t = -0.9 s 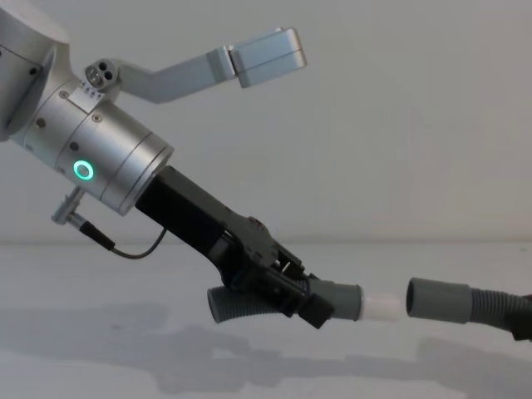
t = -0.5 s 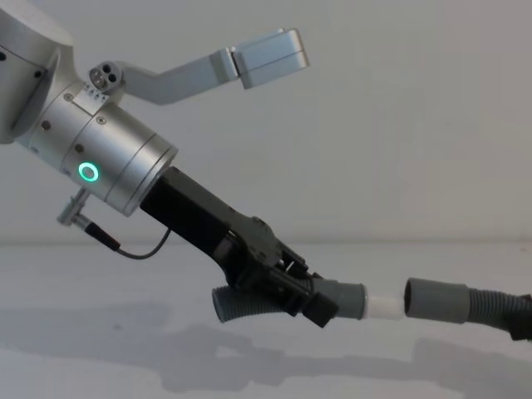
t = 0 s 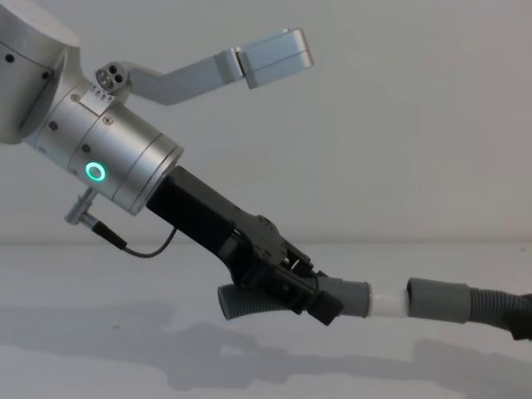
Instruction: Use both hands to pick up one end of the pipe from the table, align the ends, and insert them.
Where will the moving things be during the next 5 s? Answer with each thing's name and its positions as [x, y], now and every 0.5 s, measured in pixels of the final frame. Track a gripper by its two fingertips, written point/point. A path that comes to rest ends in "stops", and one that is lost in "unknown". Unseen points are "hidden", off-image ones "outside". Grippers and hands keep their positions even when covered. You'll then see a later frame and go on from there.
grey corrugated pipe with open socket: [476, 305] [479, 308] [480, 315] [479, 317] [478, 319] [479, 320] [480, 319] [480, 319] [481, 318] [481, 314] [478, 307]
left gripper: [334, 315]/[332, 288] [338, 314]/[335, 287] [338, 315]/[335, 286] [335, 315]/[333, 287] [334, 314]/[331, 286] [334, 314]/[331, 286] [336, 314]/[333, 287] [339, 313]/[336, 286] [341, 314]/[339, 286] [344, 314]/[341, 286] [346, 314]/[343, 286]
right gripper: [510, 326]/[523, 303] [514, 330]/[525, 307] [514, 336]/[526, 313] [514, 338]/[525, 315] [513, 339]/[525, 316] [513, 340]/[525, 317] [514, 339]/[526, 317] [515, 341]/[526, 318] [514, 340]/[526, 317] [511, 336]/[524, 313] [507, 328]/[521, 307]

